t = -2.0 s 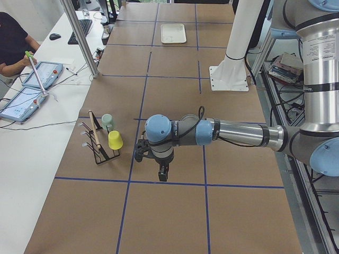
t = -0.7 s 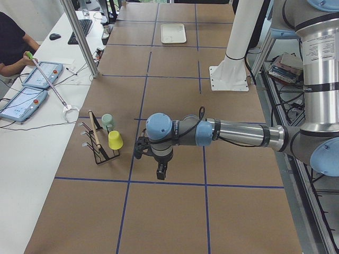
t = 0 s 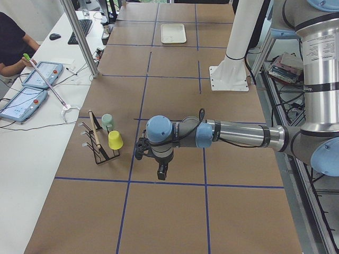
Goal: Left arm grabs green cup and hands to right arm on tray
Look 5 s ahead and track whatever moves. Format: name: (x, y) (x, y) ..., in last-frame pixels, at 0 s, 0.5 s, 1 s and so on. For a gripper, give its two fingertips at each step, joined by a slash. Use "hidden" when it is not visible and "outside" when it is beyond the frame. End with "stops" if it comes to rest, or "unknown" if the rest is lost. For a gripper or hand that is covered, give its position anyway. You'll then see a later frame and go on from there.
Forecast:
robot's left gripper: (164, 176)/(168, 157) (160, 167)/(164, 149) (139, 137)/(144, 121) (123, 117)/(129, 104) (108, 120)/(112, 107) (106, 121)/(108, 108) (103, 121)/(106, 108) (105, 124)/(107, 112) (106, 126)/(109, 113) stops

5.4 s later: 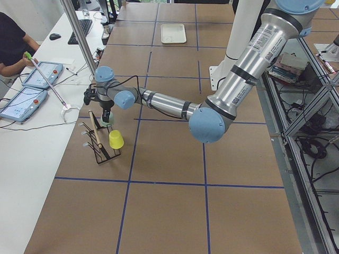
pale green cup: (108, 119) (110, 110) (118, 97) (133, 84) (148, 72) (162, 61) (169, 50) (174, 40) (179, 31) (180, 28) (182, 26)
robot's left gripper: (107, 122)/(109, 113) (111, 113)/(113, 103) (118, 99)/(119, 89) (136, 86)/(136, 77) (148, 75)/(148, 67) (155, 66)/(155, 57) (166, 58)/(164, 48) (174, 49)/(172, 39) (181, 39)/(178, 30) (183, 35)/(180, 25) (185, 34)/(181, 25)
robot's right gripper: (180, 3)/outside (180, 3)/outside (180, 3)/(178, 1) (174, 2)/(173, 1) (166, 8)/(166, 6) (166, 16)/(168, 17) (172, 18)/(173, 23) (176, 12)/(177, 20) (181, 7)/(182, 18) (191, 7)/(193, 20) (192, 7)/(194, 21)

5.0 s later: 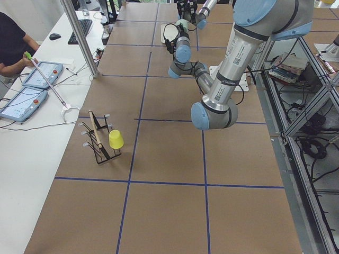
pale green cup: (182, 25) (185, 25) (187, 25) (189, 25) (189, 25) (190, 25) (190, 25) (190, 25) (188, 25) (178, 23) (167, 21)
robot's left gripper: (185, 34)/(181, 25) (189, 34)/(185, 25) (191, 34)/(187, 25) (192, 33)/(187, 25) (193, 33)/(188, 24) (193, 33)/(188, 24) (193, 34)/(187, 24) (193, 35)/(187, 23) (193, 35)/(186, 23) (187, 37)/(180, 25) (170, 48)/(165, 35)
robot's right gripper: (192, 8)/(194, 22) (189, 10)/(190, 24) (188, 9)/(189, 23) (188, 9)/(189, 23) (187, 11)/(188, 24) (189, 17)/(189, 22) (189, 19)/(189, 20) (189, 20)/(189, 21) (188, 21)/(188, 22) (177, 16)/(177, 17) (166, 16)/(166, 17)

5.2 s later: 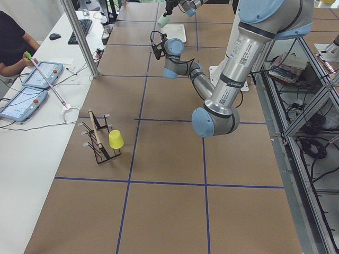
pale green cup: (163, 21) (162, 19) (167, 25) hidden hidden hidden hidden hidden (171, 31) stops
robot's left gripper: (167, 54)/(162, 40) (157, 71)/(157, 58) (153, 83)/(156, 72) (153, 85)/(156, 74) (154, 85)/(157, 73) (156, 84)/(159, 73) (156, 84)/(159, 72) (155, 91)/(159, 80) (153, 112)/(160, 100) (150, 144)/(159, 129) (162, 171)/(168, 153)
robot's right gripper: (164, 16)/(164, 17) (162, 16)/(162, 16) (167, 24)/(167, 24) (170, 27)/(170, 26) (173, 27)/(173, 27) (172, 28)/(172, 28) (171, 28)/(171, 25) (167, 15)/(167, 10) outside outside outside

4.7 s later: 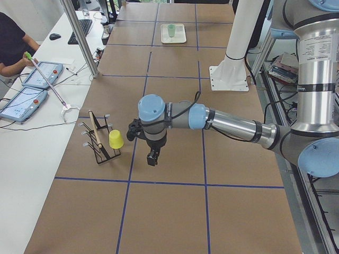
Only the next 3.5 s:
robot's left gripper: (155, 162)/(162, 145) (165, 176)/(170, 157) stops

